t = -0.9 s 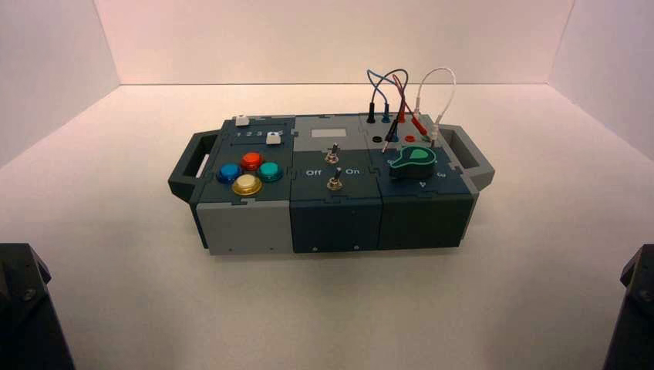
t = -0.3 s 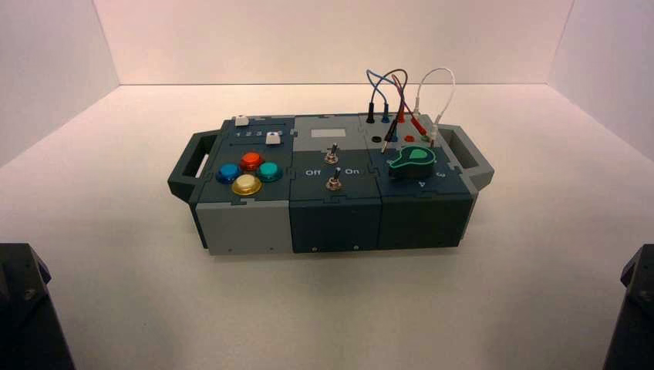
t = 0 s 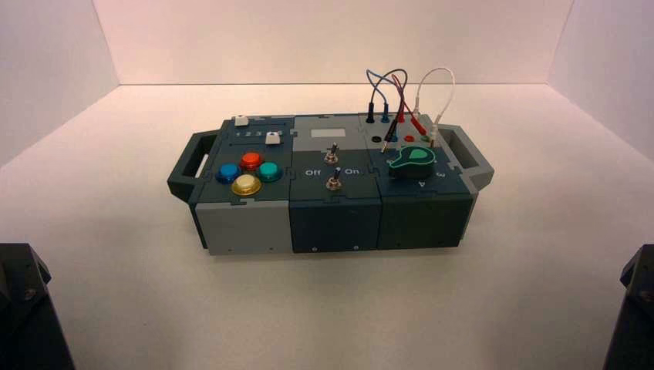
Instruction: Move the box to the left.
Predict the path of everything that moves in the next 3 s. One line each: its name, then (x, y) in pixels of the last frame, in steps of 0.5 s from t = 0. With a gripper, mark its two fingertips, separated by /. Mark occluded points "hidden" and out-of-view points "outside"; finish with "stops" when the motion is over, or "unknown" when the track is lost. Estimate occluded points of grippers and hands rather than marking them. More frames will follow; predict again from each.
control box with buttons and wires: (331, 183) (331, 183) (331, 183) (321, 184) (311, 186) (267, 190) (216, 195)
robot's right gripper: outside (560, 51)/(560, 51) (538, 111)/(539, 111) (489, 139)/(490, 139) (479, 155)/(479, 155) (421, 155)/(421, 155) (366, 153)/(366, 153)

